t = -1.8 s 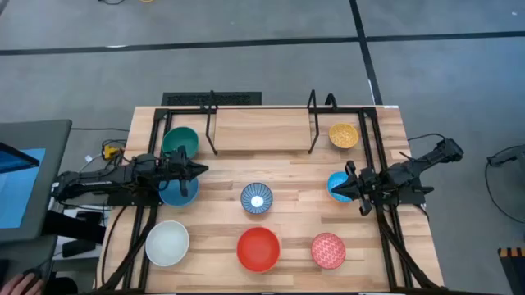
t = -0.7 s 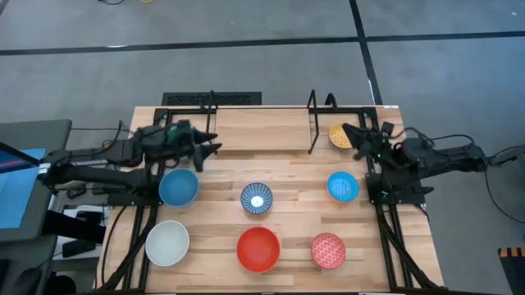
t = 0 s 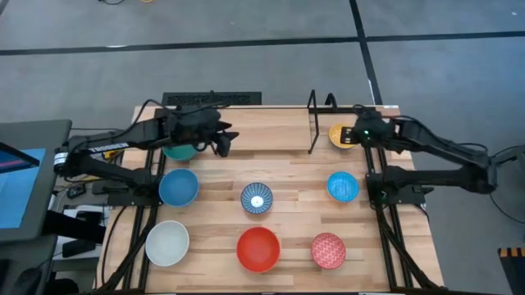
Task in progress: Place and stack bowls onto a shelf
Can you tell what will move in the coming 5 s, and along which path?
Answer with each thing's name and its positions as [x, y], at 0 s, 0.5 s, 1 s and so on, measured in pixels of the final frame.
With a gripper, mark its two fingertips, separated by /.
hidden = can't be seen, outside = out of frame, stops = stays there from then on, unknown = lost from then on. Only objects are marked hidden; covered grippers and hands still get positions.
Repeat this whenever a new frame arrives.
yellow patterned bowl: [343, 136] [343, 136] [343, 136] [343, 136] [343, 138] [342, 139] [339, 139] [340, 141] [345, 143] [335, 141] [318, 142]
robot's left gripper: [233, 125]/[239, 132] [226, 131]/[233, 137] [222, 136]/[229, 142] [221, 136]/[227, 144] [221, 136]/[227, 144] [221, 136]/[227, 144] [220, 139]/[226, 147] [220, 139]/[226, 147] [236, 141]/[241, 147] [281, 141]/[285, 148] [299, 127]/[304, 137]
robot's right gripper: [347, 134]/[352, 134] [355, 140]/[361, 140] [355, 144]/[361, 145] [353, 147]/[359, 149] [351, 149]/[356, 150] [350, 149]/[353, 149] [348, 150]/[355, 153] [350, 148]/[352, 149] [361, 144]/[363, 145] [349, 133]/[350, 133] [327, 128]/[329, 128]

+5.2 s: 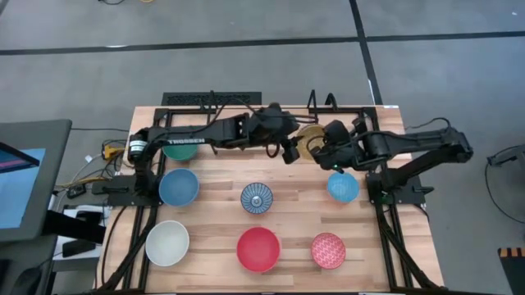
yellow patterned bowl: [312, 143] [310, 138] [308, 135] [306, 122] [306, 111] [301, 112] [280, 110] [288, 123] [289, 123] stops
robot's left gripper: [300, 125]/[304, 134] [299, 124]/[299, 125] [298, 122]/[299, 124] [291, 109]/[294, 118] [292, 96]/[294, 99] [289, 97]/[289, 97] [273, 99]/[273, 99] [285, 112]/[285, 112] [285, 114]/[287, 117] [283, 97]/[288, 102] [294, 108]/[298, 115]
robot's right gripper: [323, 129]/[325, 128] [322, 124]/[323, 123] [320, 119]/[321, 118] [311, 112]/[312, 110] [312, 104]/[313, 102] [306, 105]/[311, 101] [314, 96]/[327, 91] [329, 119]/[342, 116] [334, 146]/[348, 143] [334, 171]/[346, 169] [338, 186]/[350, 183]

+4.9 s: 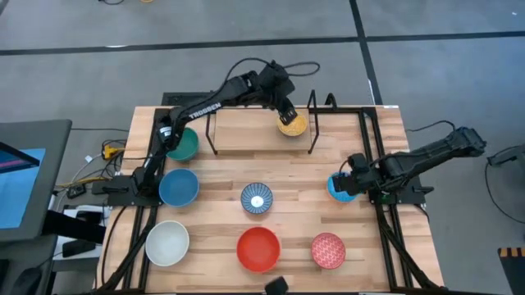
light blue patterned bowl: [343, 187] [343, 187] [343, 187] [346, 189] [347, 190] [347, 191] [346, 192] [329, 193] [299, 181] [274, 170] [267, 162]
robot's left gripper: [290, 102]/[295, 108] [295, 111]/[299, 120] [278, 147]/[282, 154] [248, 158]/[252, 165] [240, 165]/[243, 173] [237, 170]/[239, 177] [238, 170]/[241, 177] [238, 168]/[241, 174] [251, 159]/[254, 166] [260, 158]/[263, 166] [258, 151]/[261, 157]
robot's right gripper: [336, 183]/[348, 181] [340, 193]/[352, 191] [339, 189]/[351, 189] [342, 200]/[355, 200] [336, 194]/[349, 196] [349, 197]/[364, 199] [352, 200]/[364, 202] [345, 197]/[346, 197] [312, 174]/[313, 174] [286, 161]/[287, 160] [280, 153]/[281, 152]

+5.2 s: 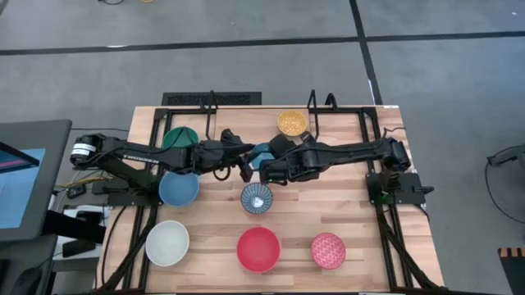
light blue patterned bowl: [264, 158] [264, 155] [264, 150] [264, 146] [268, 140] [278, 131] [288, 121] stops
robot's left gripper: [259, 148]/[261, 153] [256, 142]/[258, 144] [253, 131]/[253, 131] [249, 124]/[249, 124] [265, 128]/[265, 128] [276, 111]/[276, 111] [285, 110]/[285, 110] [283, 111]/[283, 112] [283, 110]/[287, 113] [276, 104]/[280, 109] [278, 114]/[281, 121]
robot's right gripper: [279, 149]/[281, 147] [274, 147]/[275, 145] [265, 148]/[269, 142] [256, 130]/[266, 121] [293, 109]/[304, 101] [324, 118]/[337, 111] [343, 135]/[355, 132] [343, 138]/[354, 136] [336, 141]/[347, 138] [326, 144]/[338, 140] [315, 176]/[325, 173]

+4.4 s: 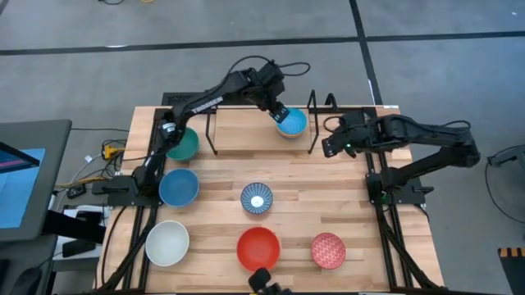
red patterned bowl: [328, 251] [328, 251] [328, 251] [328, 251] [312, 248] [293, 216] [286, 149] [292, 118] stops
robot's left gripper: [277, 108]/[282, 112] [278, 107]/[281, 114] [264, 145]/[265, 152] [255, 172]/[255, 180] [238, 171]/[239, 179] [234, 167]/[234, 175] [230, 148]/[232, 156] [224, 129]/[228, 135] stops
robot's right gripper: [328, 141]/[339, 137] [316, 170]/[326, 167] [321, 218]/[330, 212] [335, 248]/[343, 241] [327, 252]/[328, 251] [306, 211]/[308, 211] [292, 137]/[292, 136] [298, 105]/[299, 105] [297, 113]/[298, 112] [296, 117]/[300, 111] [290, 103]/[295, 97]

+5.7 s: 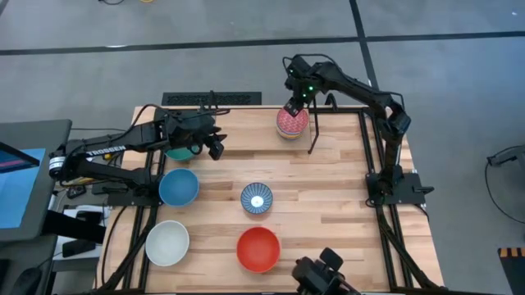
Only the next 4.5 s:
robot's left gripper: [222, 129]/[227, 135] [228, 133]/[231, 139] [230, 152]/[231, 159] [222, 182]/[221, 190] [227, 199]/[226, 207] [234, 203]/[235, 210] [233, 202]/[236, 209] [233, 202]/[236, 208] [233, 201]/[236, 208] [235, 193]/[238, 199]
robot's right gripper: [292, 107]/[298, 101] [291, 113]/[299, 108] [285, 152]/[294, 148] [274, 192]/[283, 191] [276, 214]/[286, 212] [269, 198]/[278, 196] [270, 197]/[276, 195] [270, 198]/[275, 195] [270, 197]/[275, 195] [273, 189]/[273, 189]

